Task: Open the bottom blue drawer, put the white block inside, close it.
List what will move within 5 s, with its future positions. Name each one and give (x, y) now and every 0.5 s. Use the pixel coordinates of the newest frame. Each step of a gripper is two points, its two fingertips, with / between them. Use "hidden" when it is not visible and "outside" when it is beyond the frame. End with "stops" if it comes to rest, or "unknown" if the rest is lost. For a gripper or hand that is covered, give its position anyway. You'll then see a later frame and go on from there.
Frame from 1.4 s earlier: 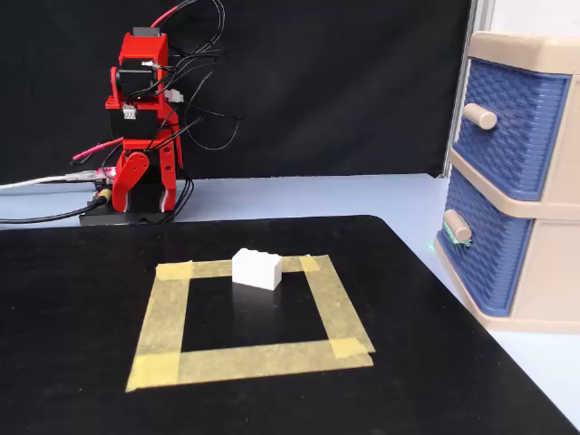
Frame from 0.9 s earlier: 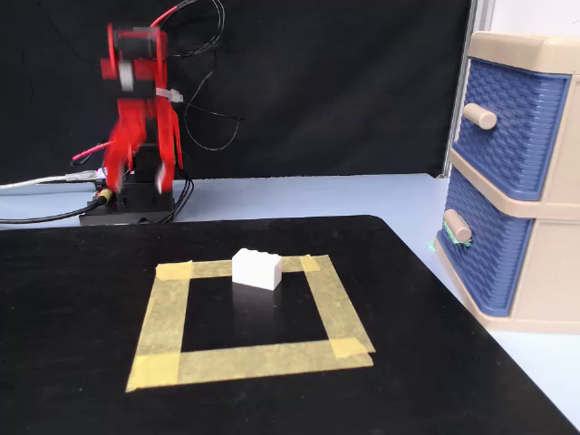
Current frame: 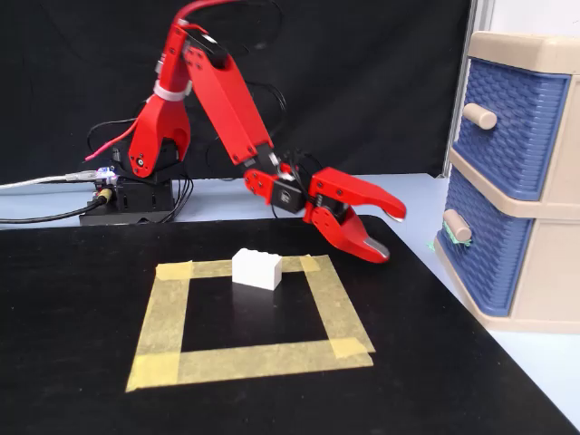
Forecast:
white block: (256, 269) (256, 269) (256, 269) (256, 269) (256, 269) (256, 269) (256, 269) (258, 268) (286, 206) (411, 90) hidden
blue drawer with green-taped handle: (543, 238) (543, 238) (490, 235) (452, 232) (438, 231) stops
red robot gripper: (386, 258)/(401, 217) (449, 259)/(461, 215) (397, 241)/(406, 210) (338, 235)/(353, 206) (250, 214)/(284, 186) (235, 211)/(265, 198) (248, 270)/(276, 252) (246, 286)/(271, 263) (269, 227)/(299, 201) (396, 130)/(430, 103) (354, 181)/(398, 167)

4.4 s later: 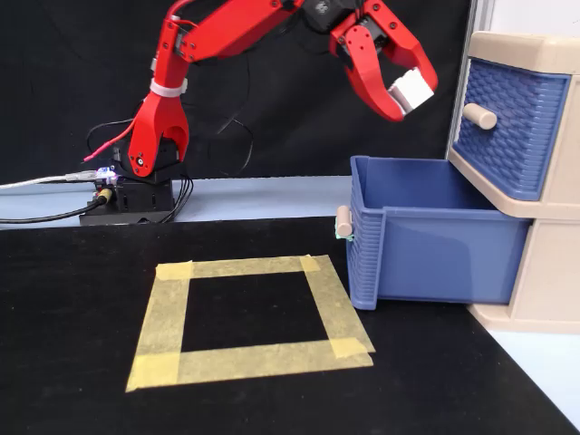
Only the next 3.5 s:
blue drawer with green-taped handle: (438, 231) (438, 231) (438, 231) (512, 237) (538, 238) (543, 238) stops
red robot gripper: (400, 116)/(431, 86) (381, 188)/(424, 169) (246, 157)/(295, 159) (379, 211)/(430, 197) (293, 127)/(346, 108) (230, 142)/(281, 127) (172, 181)/(220, 173) (115, 220)/(159, 219)

